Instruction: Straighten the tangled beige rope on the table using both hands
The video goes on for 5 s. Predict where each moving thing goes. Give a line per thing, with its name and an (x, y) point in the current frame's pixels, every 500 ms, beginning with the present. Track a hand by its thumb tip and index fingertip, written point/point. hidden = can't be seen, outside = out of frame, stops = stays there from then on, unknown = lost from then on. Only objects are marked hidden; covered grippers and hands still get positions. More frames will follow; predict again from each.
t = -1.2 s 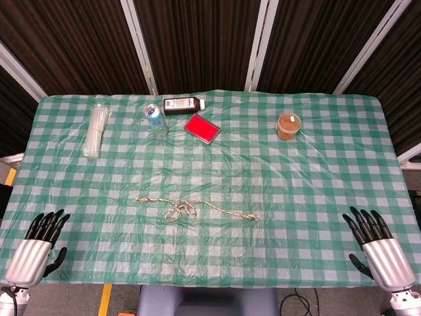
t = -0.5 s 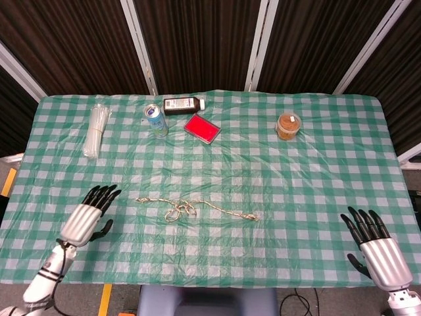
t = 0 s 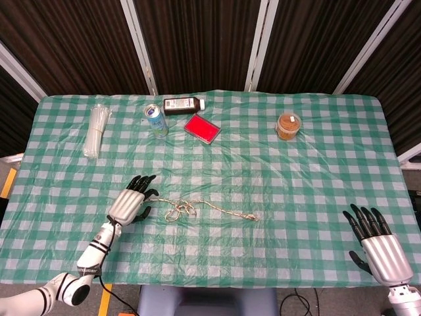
beige rope: (191, 209) (191, 209) (191, 209) (191, 209) (188, 210) (186, 211) (185, 211) (185, 211) (187, 209) (194, 204) (204, 201)
left robot hand: (149, 207)/(158, 195) (147, 205)/(153, 197) (147, 203)/(150, 199) (144, 204)/(146, 201) (135, 207)/(137, 203) (126, 209)/(128, 205) (123, 209)/(124, 205) (122, 208)/(123, 204) (110, 204)/(111, 201) (89, 201)/(90, 197) (81, 202)/(82, 198)
right robot hand: (351, 251)/(343, 211) (351, 252)/(345, 211) (351, 252)/(345, 211) (342, 251)/(333, 212) (308, 242)/(295, 211) (266, 228)/(256, 208) (250, 221)/(244, 209) (248, 219)/(243, 211) (264, 211)/(261, 206) (300, 201)/(299, 196) (328, 200)/(327, 196)

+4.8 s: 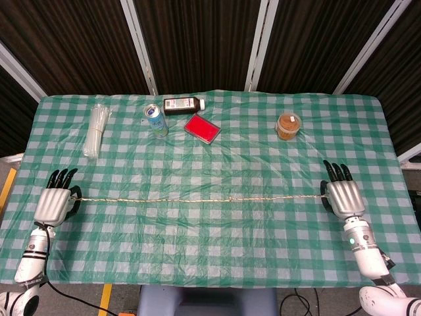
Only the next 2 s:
beige rope: (201, 200) (208, 203) (210, 209) (209, 206) (209, 206)
left robot hand: (79, 201)/(80, 197) (85, 205)/(87, 200) (93, 209)/(97, 201) (81, 212)/(84, 181) (54, 239)/(52, 205)
right robot hand: (323, 198)/(322, 194) (332, 203)/(331, 198) (329, 208)/(328, 202) (339, 213)/(332, 180) (360, 231)/(359, 194)

